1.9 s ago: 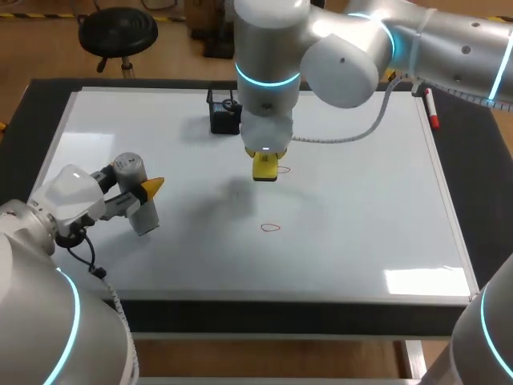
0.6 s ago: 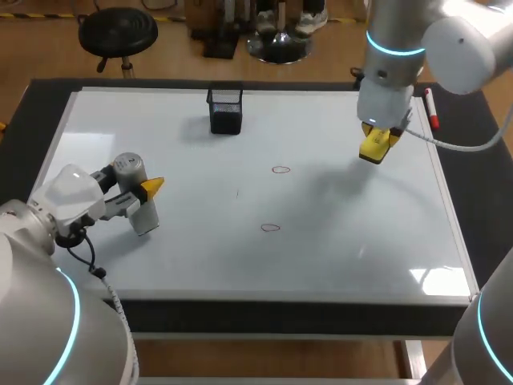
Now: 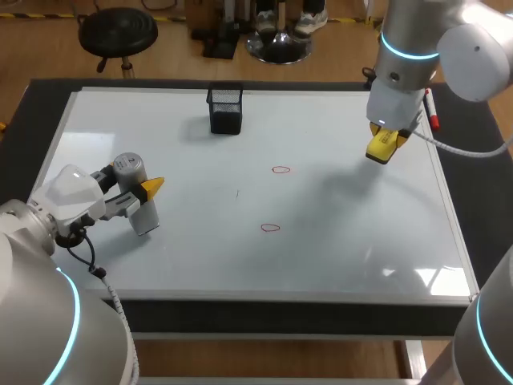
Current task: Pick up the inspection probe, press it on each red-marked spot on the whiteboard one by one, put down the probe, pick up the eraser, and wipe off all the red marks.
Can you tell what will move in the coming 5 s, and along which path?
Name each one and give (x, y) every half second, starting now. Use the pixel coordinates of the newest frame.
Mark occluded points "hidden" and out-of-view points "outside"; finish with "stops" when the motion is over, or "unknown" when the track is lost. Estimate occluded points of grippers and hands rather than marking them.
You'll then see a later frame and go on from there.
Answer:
grey inspection probe: (137, 194) (144, 191) (172, 172) (204, 152) (236, 138) (260, 131) (274, 131) (280, 134) (280, 134) (280, 133) (276, 124)
robot's left gripper: (141, 171) (148, 169) (179, 153) (213, 133) (249, 119) (274, 114) (286, 113) (292, 117) (294, 118) (293, 117) (289, 108)

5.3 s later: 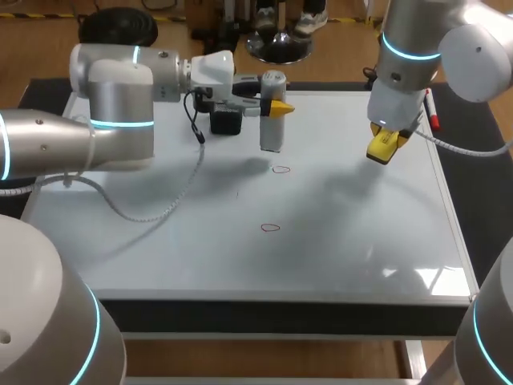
grey inspection probe: (273, 111) (272, 83) (271, 69) (271, 55) (271, 45) (271, 42) stops
yellow whiteboard eraser: (384, 145) (384, 145) (384, 145) (384, 145) (384, 145) (384, 145) (383, 145) (362, 148) (326, 155) (290, 161) (280, 165)
robot's left gripper: (286, 94) (286, 66) (286, 43) (285, 31) (285, 26) stops
robot's right gripper: (389, 138) (389, 138) (389, 138) (389, 138) (389, 138) (389, 138) (389, 138) (372, 137) (320, 148) (287, 154) (273, 159)

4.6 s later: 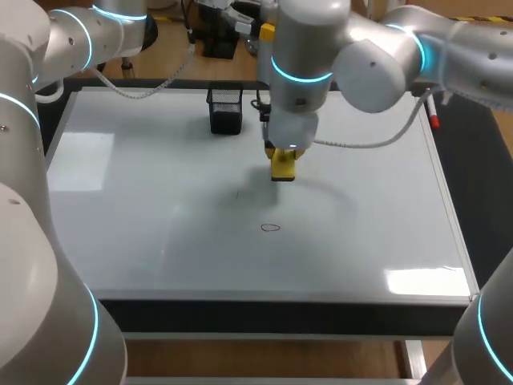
yellow whiteboard eraser: (283, 163) (279, 165) (275, 167) (279, 168) (292, 164) (307, 158) (335, 155) (372, 155) (392, 160) (397, 161) (398, 160)
robot's right gripper: (283, 155) (272, 159) (273, 161) (278, 163) (295, 164) (308, 158) (336, 145) (375, 147) (397, 156) (402, 156) (401, 156)

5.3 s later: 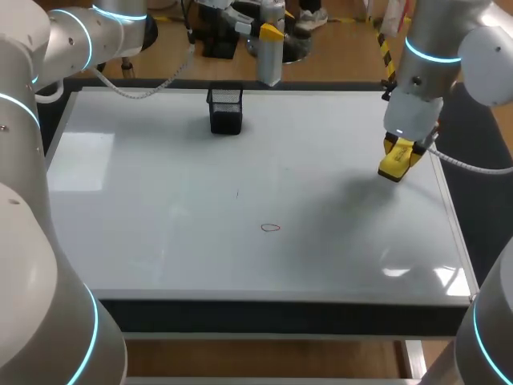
grey inspection probe: (271, 40) (273, 58) (272, 83) (269, 117) (268, 151) (269, 175) (271, 185) (273, 193) stops
robot's left gripper: (285, 24) (286, 35) (287, 68) (279, 111) (280, 147) (286, 167) (289, 179) (288, 182) (287, 184) (285, 186) (283, 188)

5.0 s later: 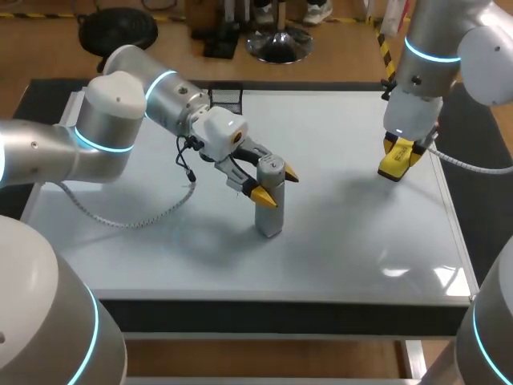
grey inspection probe: (270, 196) (270, 196) (246, 167) (221, 139) (183, 122) (155, 110) (146, 106) stops
yellow whiteboard eraser: (398, 160) (398, 160) (398, 160) (398, 160) (398, 160) (398, 160) (398, 160) (398, 160) (386, 167) (341, 188) (306, 204)
robot's left gripper: (283, 188) (284, 188) (268, 160) (232, 127) (190, 109) (164, 97) (154, 91) stops
robot's right gripper: (401, 156) (401, 156) (401, 156) (401, 156) (401, 156) (401, 156) (401, 156) (401, 156) (389, 163) (343, 181) (307, 196)

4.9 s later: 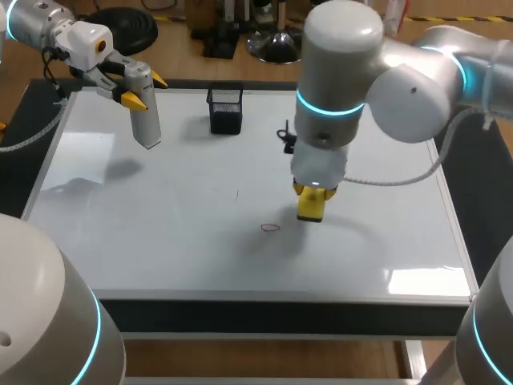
yellow whiteboard eraser: (312, 201) (281, 214) (263, 222) (260, 225) (269, 224) (289, 223) (295, 215) (298, 193) (301, 167) (302, 140) (292, 126)
robot's right gripper: (313, 193) (279, 207) (261, 215) (259, 218) (266, 218) (288, 217) (300, 211) (291, 200) (300, 171) (303, 135) (288, 118)

